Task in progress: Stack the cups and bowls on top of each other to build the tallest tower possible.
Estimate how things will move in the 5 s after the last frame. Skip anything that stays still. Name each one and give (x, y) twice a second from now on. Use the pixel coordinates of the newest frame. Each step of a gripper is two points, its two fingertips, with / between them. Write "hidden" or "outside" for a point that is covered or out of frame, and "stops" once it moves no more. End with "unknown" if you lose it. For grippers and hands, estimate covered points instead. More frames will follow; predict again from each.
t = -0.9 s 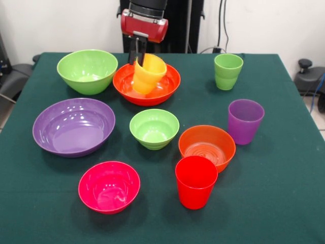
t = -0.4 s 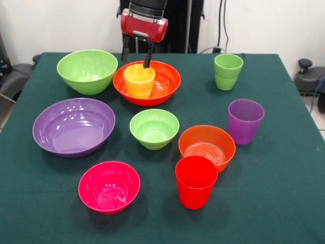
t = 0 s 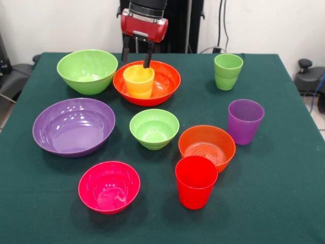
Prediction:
gripper: (145, 67)/(129, 63) (147, 66)/(131, 62) (166, 53)/(150, 49) (166, 47)/(150, 42) (173, 44)/(156, 40) (189, 33)/(171, 28) (192, 31)/(175, 26) (196, 35)/(179, 30) (197, 42)/(179, 36) (192, 51)/(174, 44) (190, 58)/(171, 51)

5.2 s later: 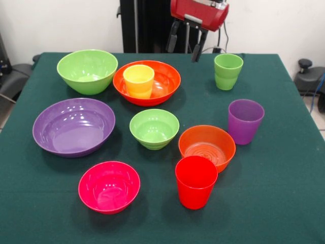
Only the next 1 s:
gripper: (192, 60)/(173, 53) (197, 65)/(178, 57) (198, 66)/(180, 58)

